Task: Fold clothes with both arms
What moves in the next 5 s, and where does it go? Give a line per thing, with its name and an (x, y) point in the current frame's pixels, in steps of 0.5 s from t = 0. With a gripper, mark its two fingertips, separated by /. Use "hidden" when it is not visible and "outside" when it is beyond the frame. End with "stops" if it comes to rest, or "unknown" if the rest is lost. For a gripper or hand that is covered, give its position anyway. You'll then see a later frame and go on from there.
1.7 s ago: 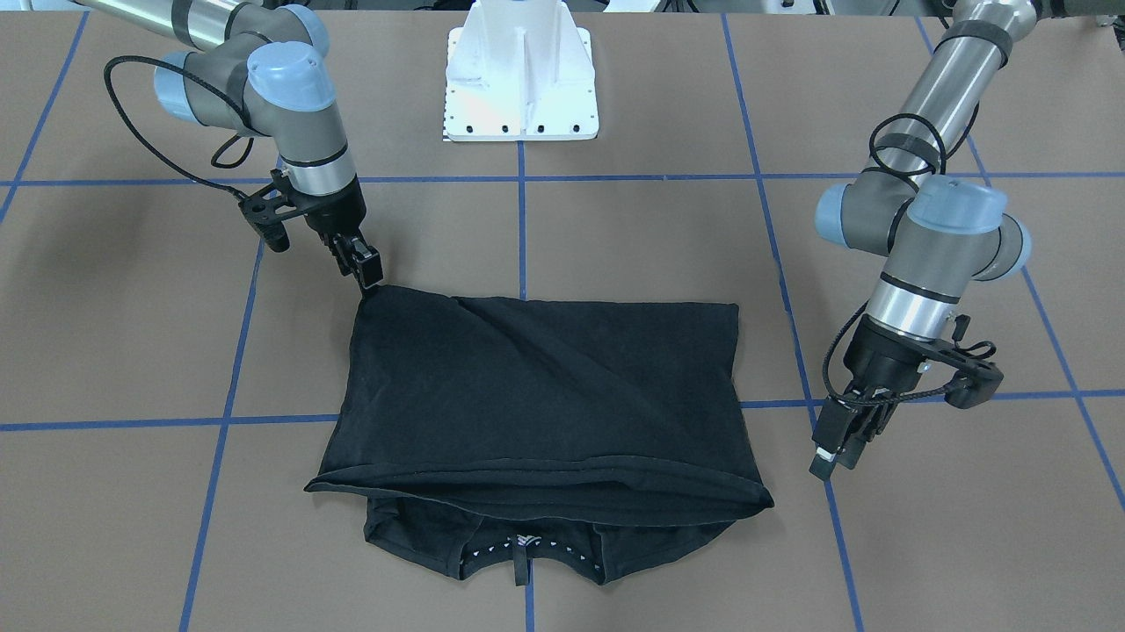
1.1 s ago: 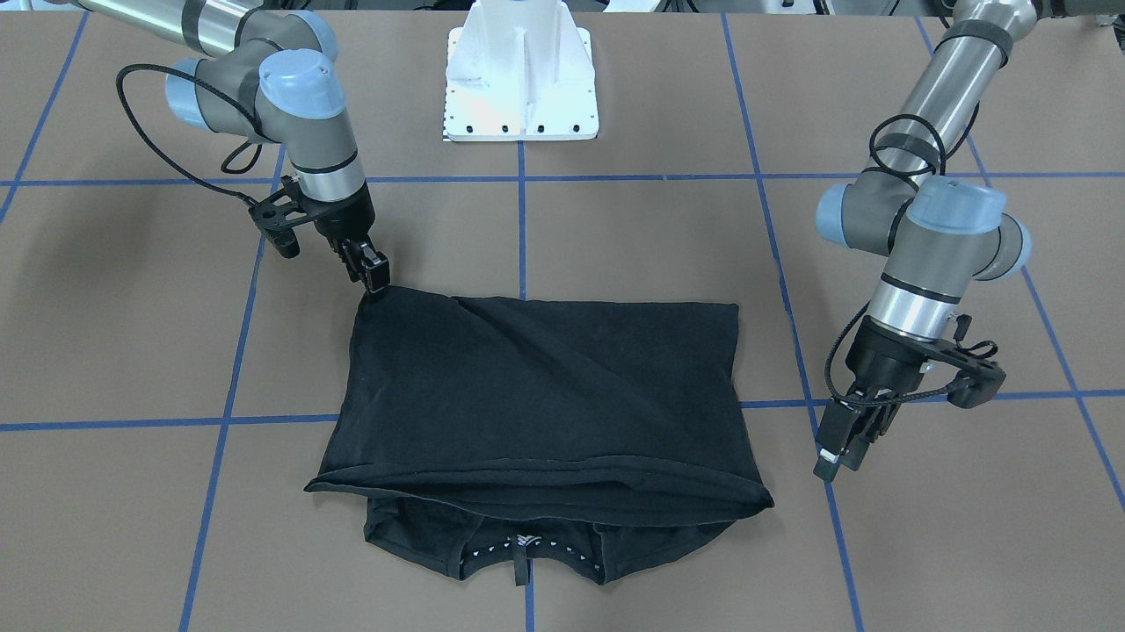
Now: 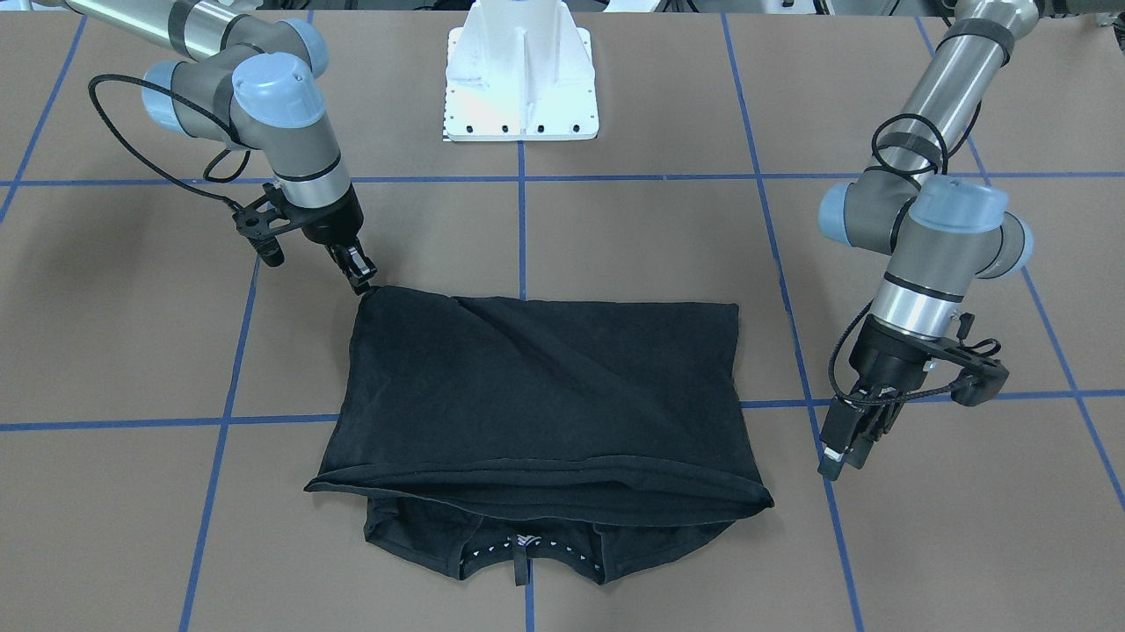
black T-shirt: (541, 427) (541, 427) (541, 427) (541, 427) (541, 426) (511, 376) (481, 326) (451, 276) stops
robot's left gripper: (851, 467)/(827, 477) (851, 466)/(827, 477) (851, 466)/(827, 477) (849, 466)/(825, 476) (848, 466)/(825, 476) (847, 465)/(824, 475) (842, 463)/(819, 472) (824, 453)/(800, 460) (756, 393)/(733, 399) (692, 286)/(668, 289) (667, 252)/(641, 259)
robot's right gripper: (363, 291)/(363, 291) (361, 296)/(360, 295) (382, 316)/(362, 292) (384, 316)/(358, 284) (377, 309)/(369, 299) (371, 291)/(371, 290) (344, 211)/(344, 210) (362, 88)/(361, 87) (392, 86)/(364, 63) (393, 148)/(361, 114) (398, 226)/(370, 189)

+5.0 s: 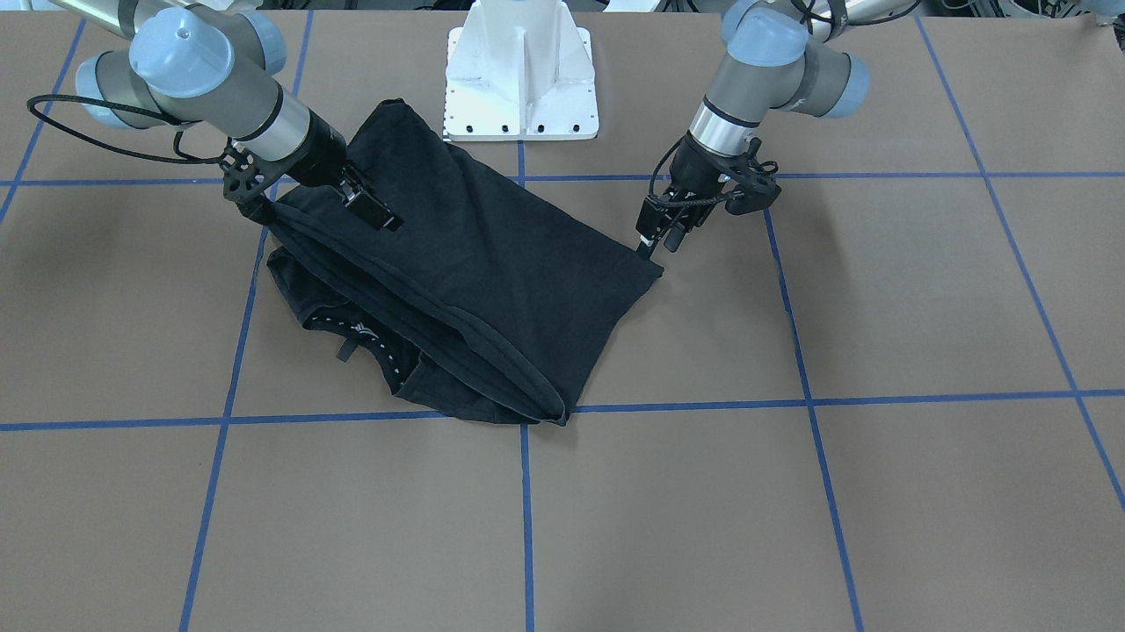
black T-shirt: (450, 276) (450, 276) (450, 276) (457, 287) (472, 312) (486, 339) (491, 375) (496, 404) stops
robot's left gripper: (667, 252)/(642, 259) (658, 257)/(634, 264) (652, 265)/(632, 271) (644, 272)/(643, 272) (648, 303)/(648, 304) (645, 444)/(645, 445) (609, 556)/(608, 557) (649, 552)/(599, 565) (727, 490)/(673, 496) (778, 453)/(727, 457) (783, 451)/(733, 455)
robot's right gripper: (399, 225)/(371, 188) (392, 238)/(364, 202) (390, 240)/(362, 203) (390, 241)/(362, 204) (390, 241)/(362, 205) (384, 241)/(357, 204) (379, 255)/(354, 218) (413, 272)/(381, 242) (472, 232)/(425, 216) (469, 208)/(436, 204) (464, 217)/(443, 215)

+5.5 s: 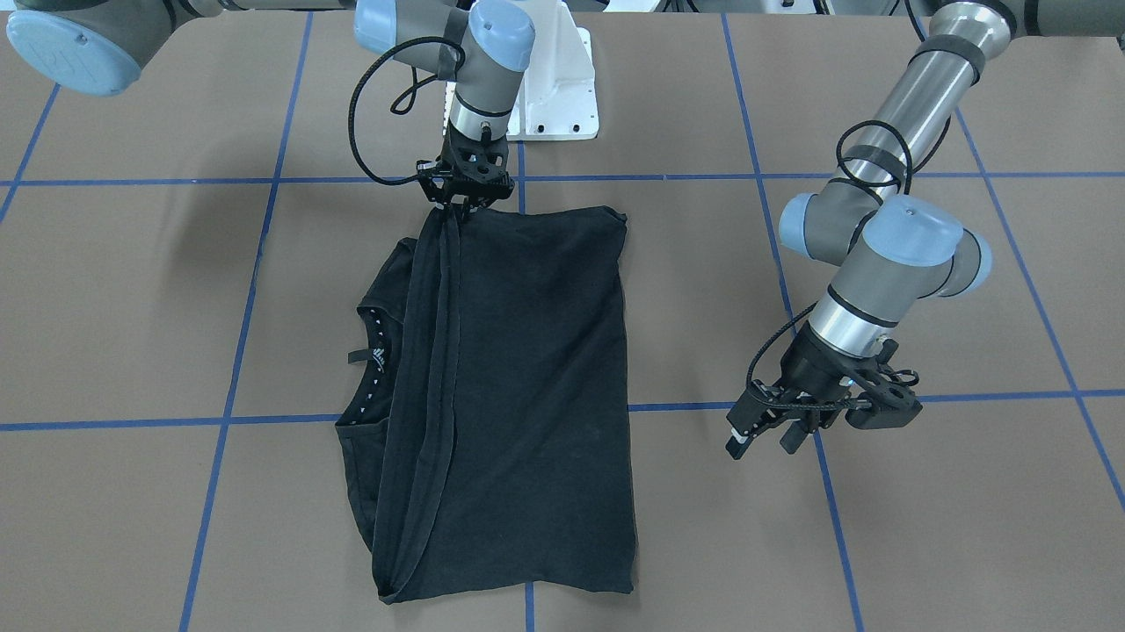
black T-shirt: (496, 404) (496, 404) (492, 399) (480, 381) stops
robot's right gripper: (461, 221)/(444, 219) (450, 222)/(449, 221) (412, 212)/(411, 212) (379, 198)/(379, 198) (383, 212)/(358, 206) (432, 228)/(385, 206) (421, 246)/(390, 219) (405, 251)/(378, 225) (402, 254)/(377, 228) (400, 256)/(380, 235) (399, 258)/(380, 237)

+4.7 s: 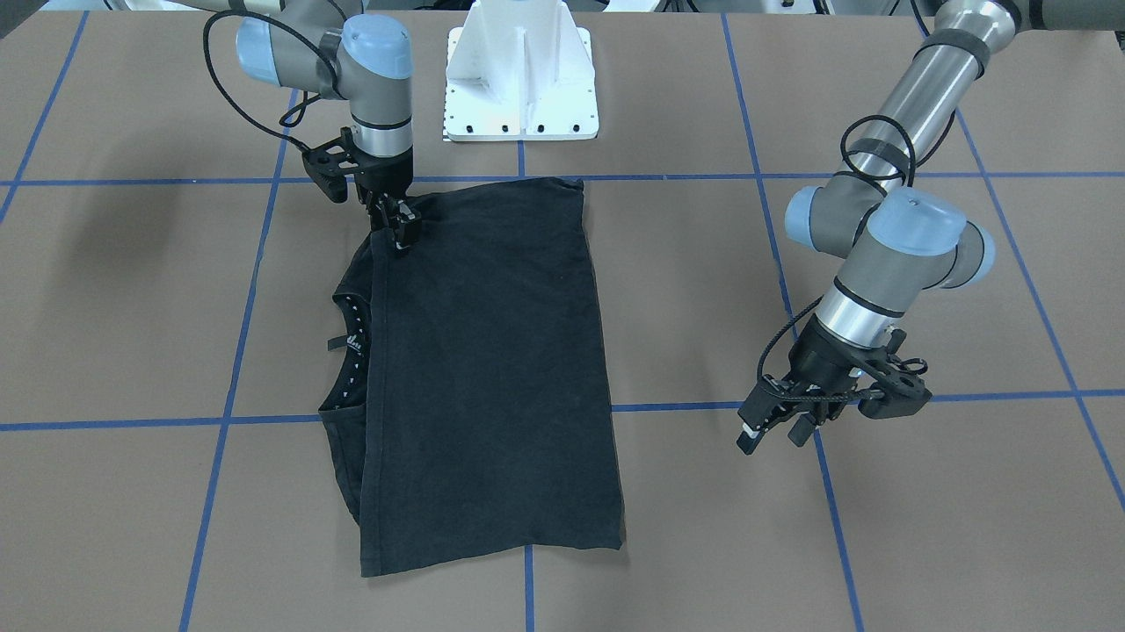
robot's left gripper: (792, 444)/(744, 451) (791, 443)/(743, 449) (791, 443)/(743, 449) (785, 428)/(742, 435) (708, 318)/(676, 318) (627, 236)/(595, 237) (605, 206)/(575, 207) (596, 199)/(570, 200) (589, 191)/(564, 192) (582, 189)/(562, 190) (569, 183)/(568, 183)

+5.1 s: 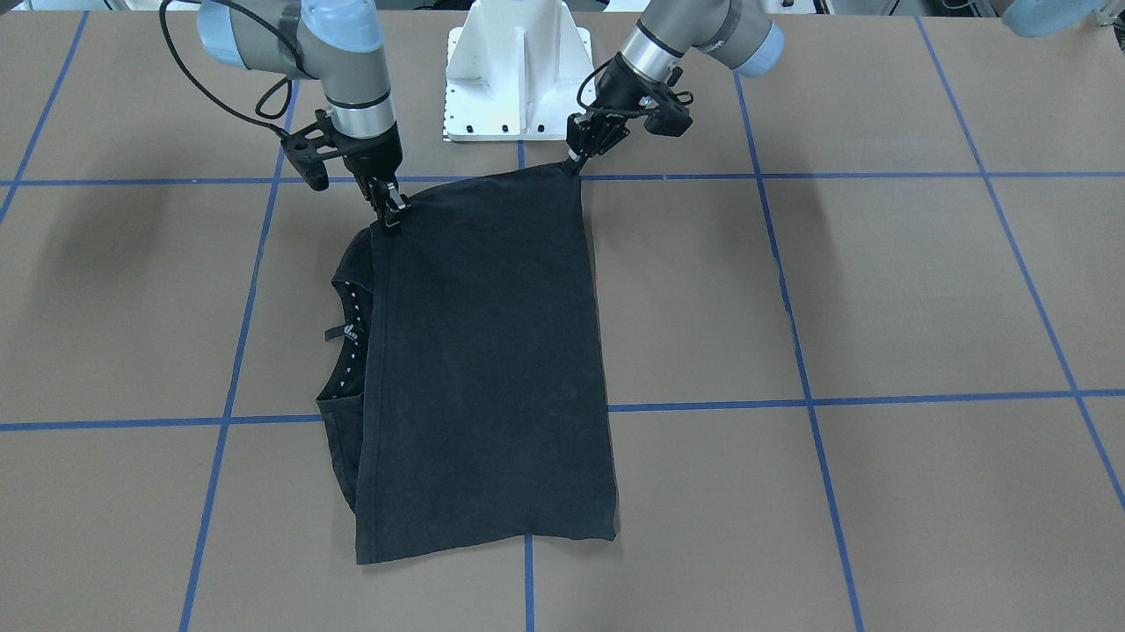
black T-shirt: (475, 369) (470, 318) (472, 349) (474, 393) (473, 406) (471, 415) stops
robot's left gripper: (567, 174)/(565, 174) (554, 118)/(553, 117) (571, 228)/(570, 228) (602, 371)/(599, 372) (650, 499)/(629, 516) (663, 498)/(622, 526) (745, 452)/(689, 451) (950, 415)/(877, 396) outside/(1076, 337) outside outside
robot's right gripper: (392, 234)/(389, 231) (375, 193)/(372, 190) (376, 247)/(374, 243) (389, 359)/(386, 355) (381, 499)/(359, 471) (398, 502)/(357, 453) (300, 492)/(246, 458) (62, 449)/outside outside outside outside

